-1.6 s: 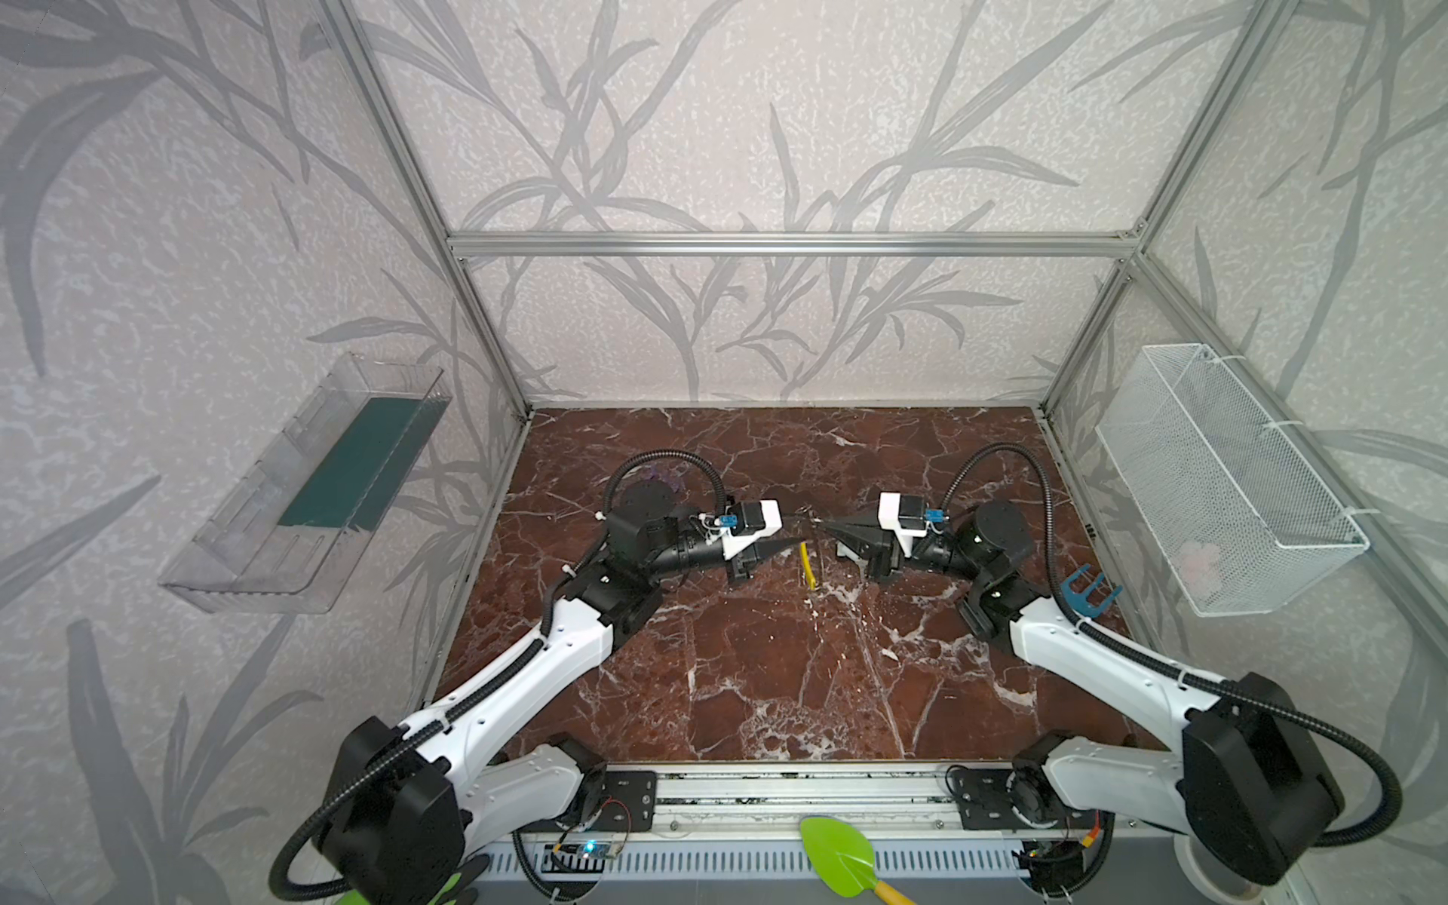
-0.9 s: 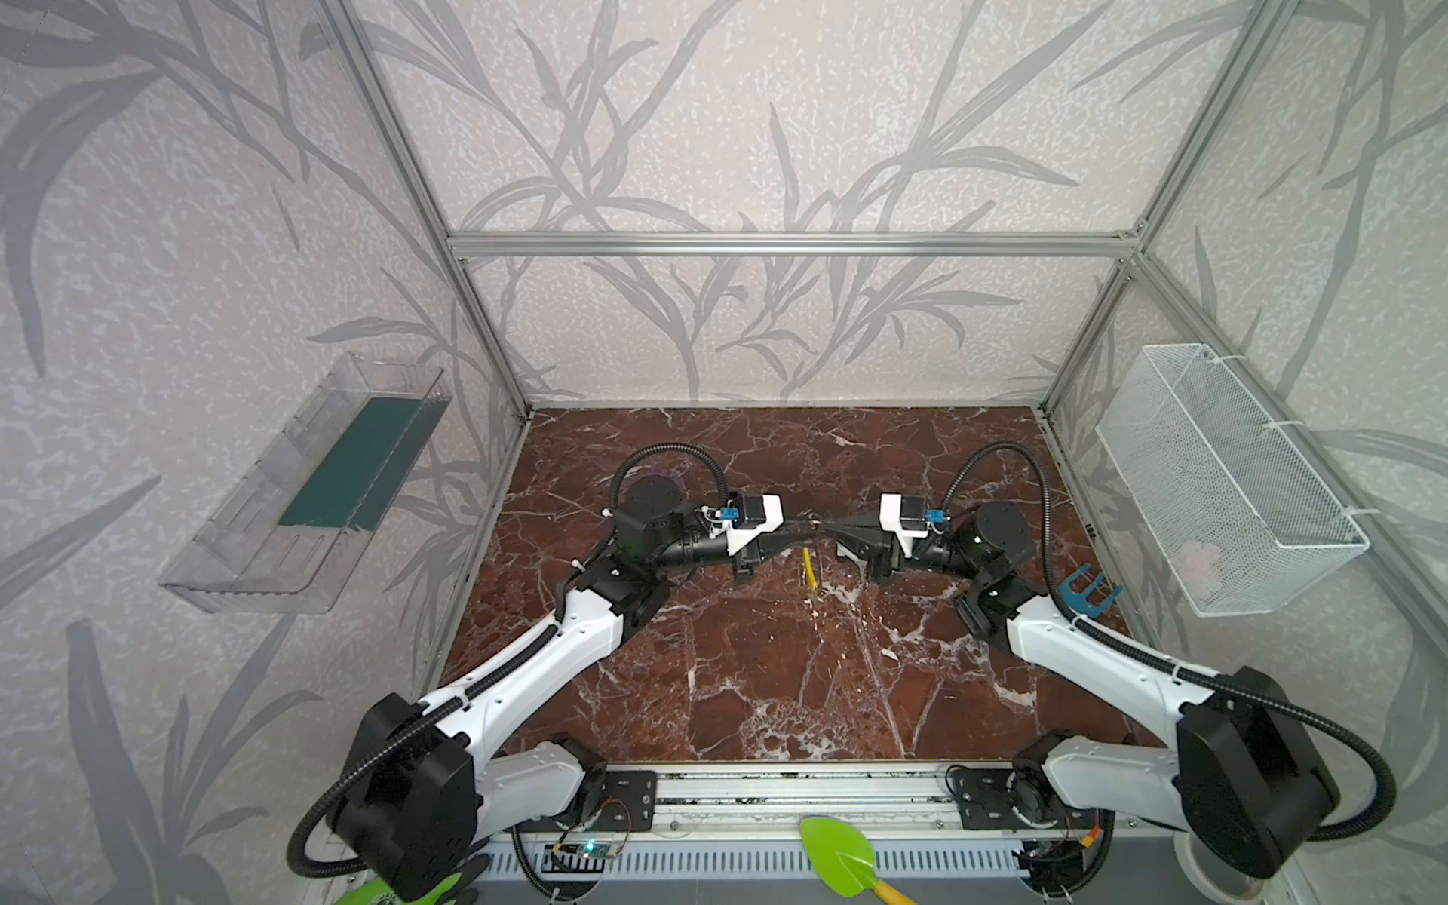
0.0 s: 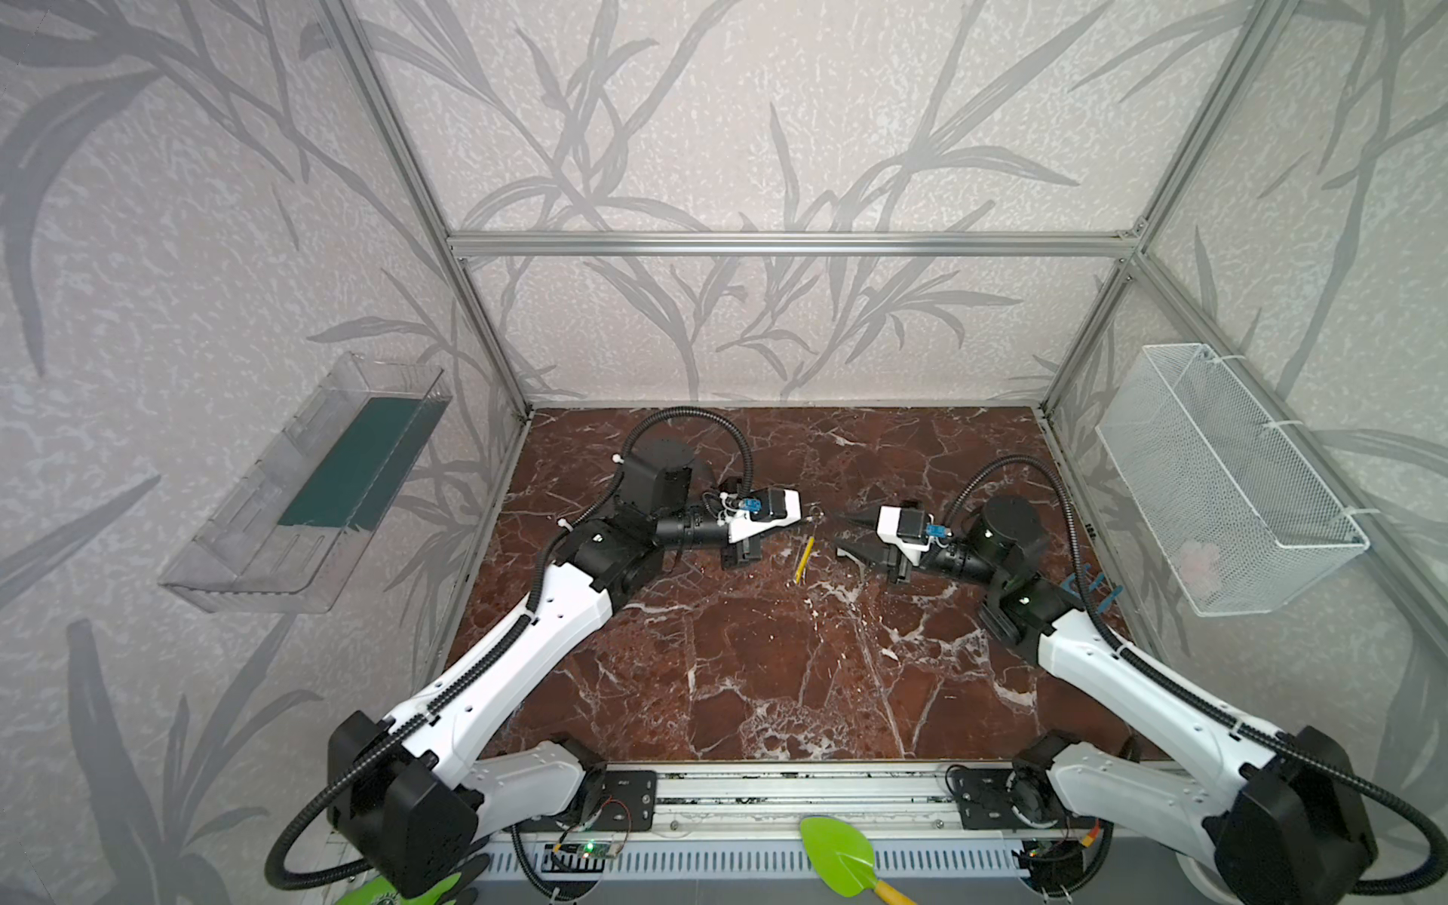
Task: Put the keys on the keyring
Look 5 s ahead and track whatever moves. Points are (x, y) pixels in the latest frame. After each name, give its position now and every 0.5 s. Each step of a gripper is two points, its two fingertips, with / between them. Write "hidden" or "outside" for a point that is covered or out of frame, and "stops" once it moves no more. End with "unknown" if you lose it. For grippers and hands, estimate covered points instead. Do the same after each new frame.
wire keyring with yellow sleeve: (806, 545) (819, 563) (817, 563) (802, 561) (796, 561) (798, 554) (797, 549) (787, 557) (778, 554) stops
left gripper: (814, 520)/(814, 527) (823, 536)/(823, 543) (826, 541)/(826, 548) (816, 538)/(816, 545) (806, 534)/(806, 541) (806, 530)/(806, 537) (805, 529)/(805, 535) (796, 536)/(796, 543) (785, 532)/(785, 538) stops
right gripper: (833, 518)/(830, 541) (835, 527)/(833, 548) (826, 534)/(826, 554) (817, 534)/(817, 547) (810, 534)/(810, 541) (811, 531)/(811, 538) (819, 524)/(817, 535) (855, 509)/(839, 534) (873, 554)/(869, 568) (863, 547)/(860, 568) (856, 544)/(854, 568)

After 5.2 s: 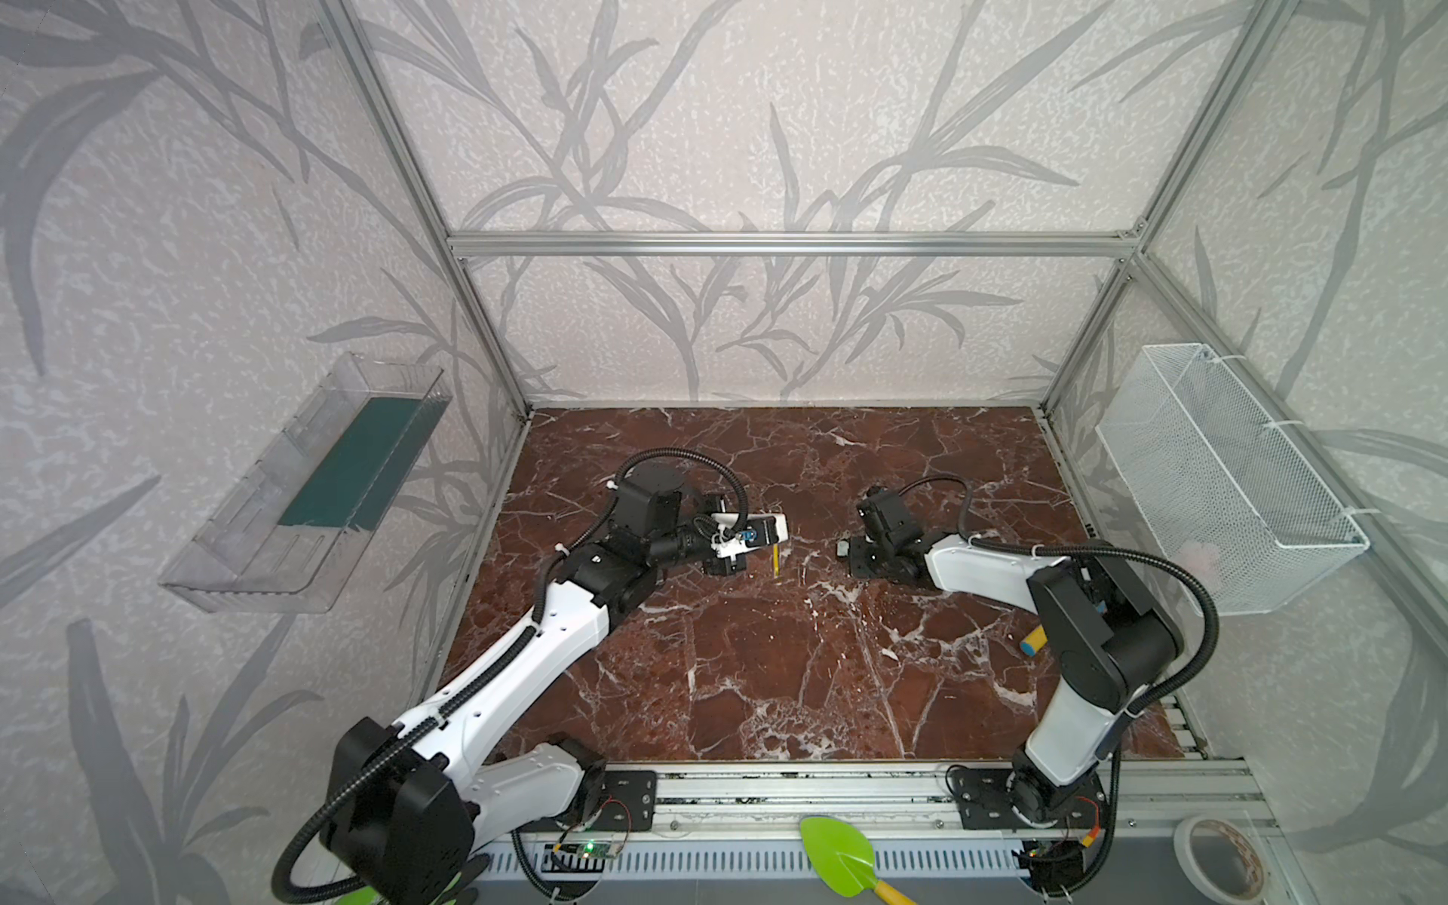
wire keyring with yellow sleeve: (776, 548) (776, 548) (776, 547) (779, 546) (786, 555) (797, 560) (807, 574) (808, 584) stops
small key with pale head: (853, 554) (853, 554) (849, 555) (852, 561) (830, 558) (824, 551) (827, 548) (825, 557) (823, 566) stops
left gripper: (781, 525)/(781, 532) (778, 523)/(778, 529) (781, 522)/(781, 529) (781, 521)/(781, 528) (790, 534)/(790, 541) (802, 538)/(802, 545) (811, 550)/(811, 557) (816, 556)/(816, 563) stops
right gripper: (855, 545)/(853, 568) (853, 552)/(851, 566) (853, 554)/(853, 564) (854, 556)/(854, 565) (835, 550)/(835, 556) (831, 546)/(831, 553) (832, 545)/(832, 552) (830, 554)/(830, 561) (826, 562)/(826, 568) stops

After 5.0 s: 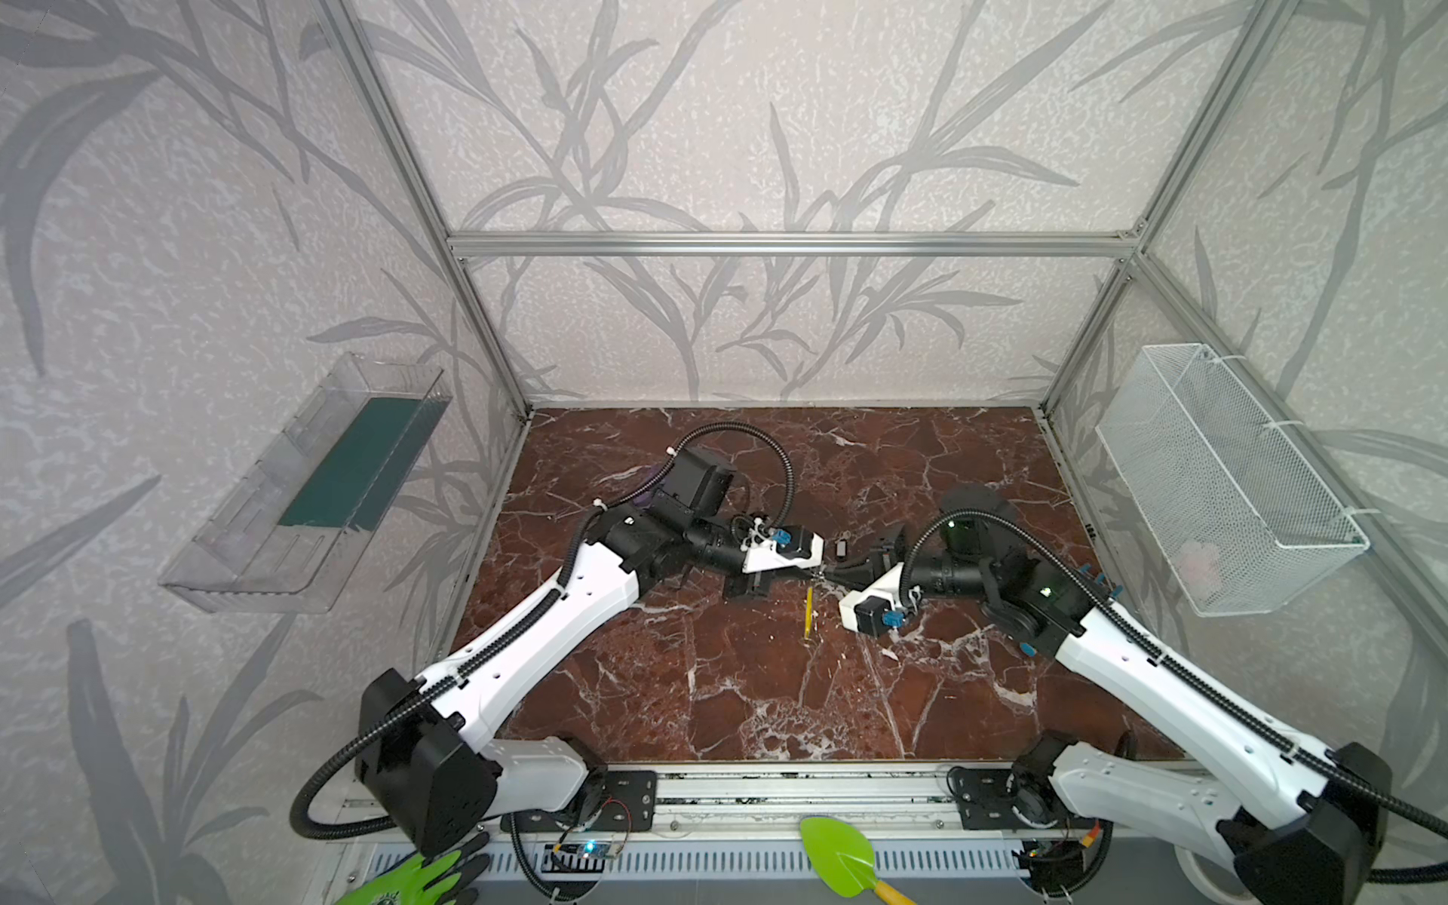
wire keyring with yellow sleeve: (810, 595) (801, 586) (801, 568) (815, 552) (812, 542) (811, 546) (805, 553) (805, 562) (812, 555) (820, 534) (829, 513)
small key with pale head: (821, 575) (821, 570) (819, 554) (827, 540) (824, 532) (826, 534) (826, 534) hidden hidden hidden (846, 482)
left gripper: (817, 566)/(817, 572) (814, 559)/(814, 565) (814, 541)/(814, 548) (822, 525)/(822, 532) (819, 519)/(819, 525) (822, 521)/(822, 528) (824, 524)/(824, 531) (827, 532)/(827, 538) (833, 527)/(833, 533) (836, 501)/(836, 508) (838, 476)/(838, 483)
right gripper: (823, 570)/(823, 577) (827, 564)/(827, 573) (830, 543)/(830, 559) (844, 521)/(840, 539) (832, 519)/(830, 533) (830, 520)/(830, 529) (830, 522)/(830, 529) (831, 529)/(831, 536) (834, 525)/(834, 532) (842, 514)/(840, 521) (850, 502)/(846, 511)

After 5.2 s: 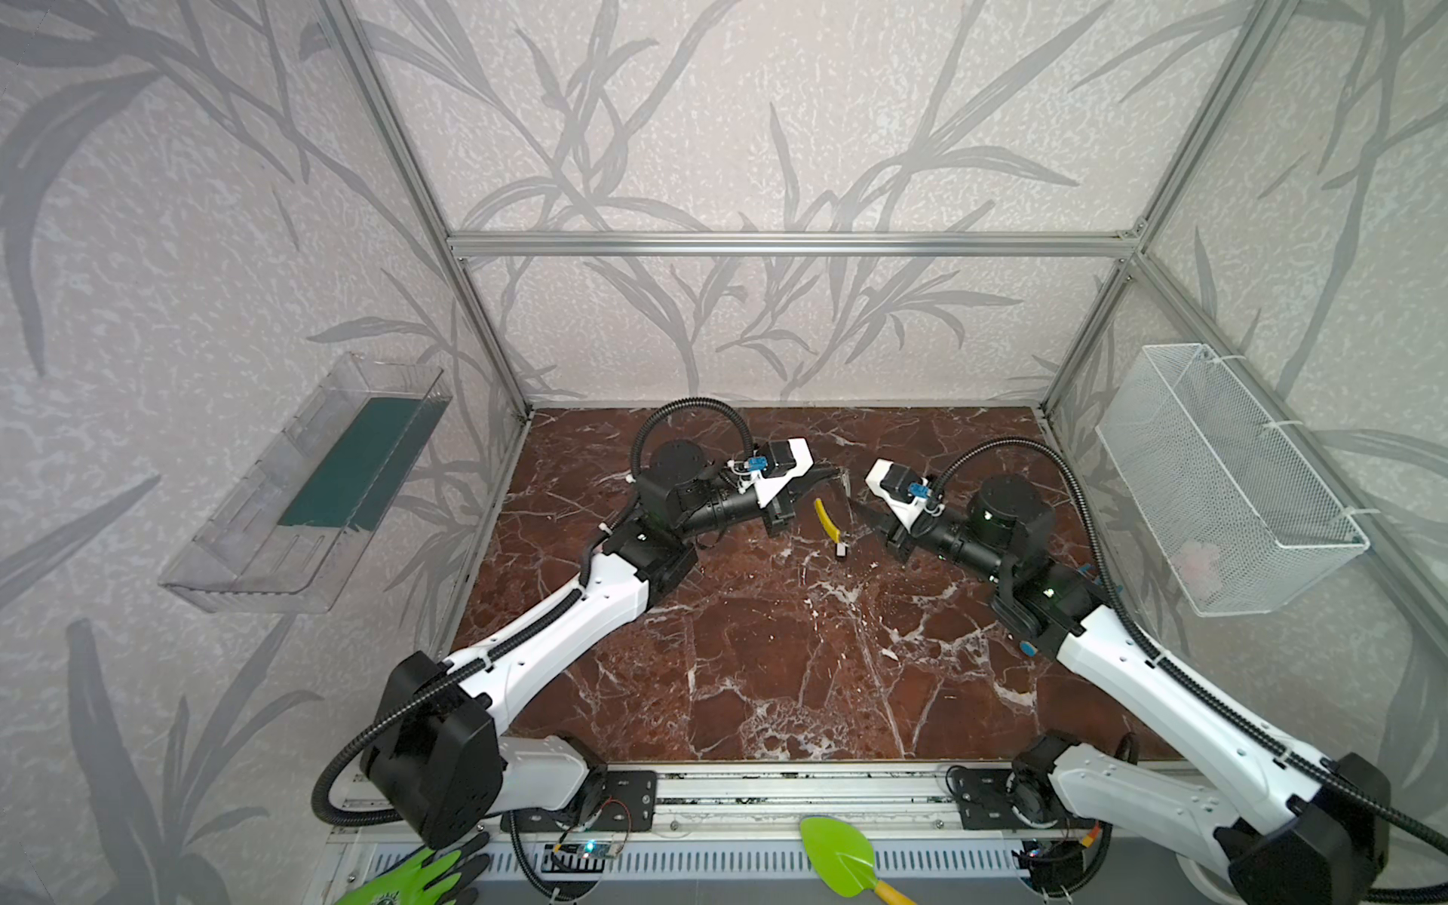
wire keyring with yellow sleeve: (833, 505) (825, 506) (817, 506) (825, 500) (830, 508) (828, 515) (824, 518) (833, 529) (834, 542) (836, 536) (838, 525)
small key with pale head: (846, 482) (842, 480) (838, 478) (837, 479) (839, 489) (840, 496) (841, 501) (840, 517) (844, 532) (844, 531) (844, 513)
left gripper: (839, 466)/(839, 473) (837, 462)/(838, 469) (836, 458)/(837, 465) (837, 457)/(838, 464) (841, 468)/(841, 475) (841, 477)/(841, 483) (840, 483)/(840, 490) (841, 497)/(841, 504) (849, 512)/(849, 519) (852, 508)/(852, 515) (852, 491)/(852, 498)

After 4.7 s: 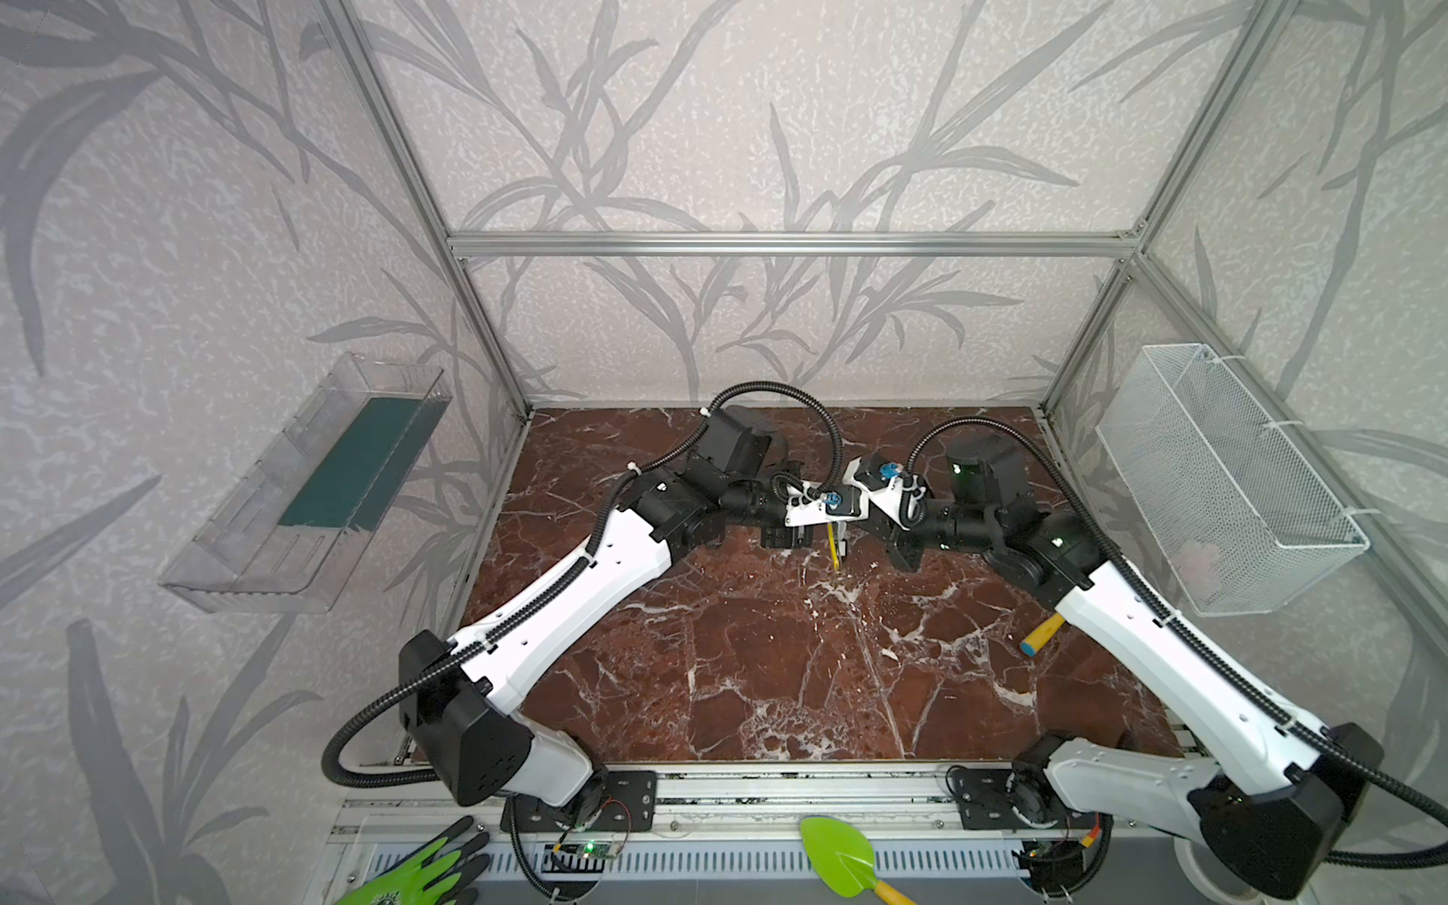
wire keyring with yellow sleeve: (835, 532) (839, 520) (841, 504) (853, 486) (852, 481) (847, 479) (837, 483) (828, 486) (834, 486) (837, 497) (837, 505)
small key with pale head: (842, 529) (846, 502) (854, 484) (864, 464) (862, 462) (858, 462) (854, 465) (849, 466) stops
left gripper: (851, 505)/(851, 511) (853, 482)/(853, 489) (857, 462)/(857, 469) (862, 446)/(864, 452) (855, 444)/(857, 451) (851, 443)/(853, 450) (851, 443)/(853, 450) (849, 444)/(852, 451) (843, 447)/(845, 454) (839, 453)/(841, 460) (837, 464)/(837, 471)
right gripper: (844, 518)/(844, 525) (853, 520)/(848, 529) (855, 498)/(850, 507) (866, 471)/(862, 480) (865, 469)/(861, 477) stops

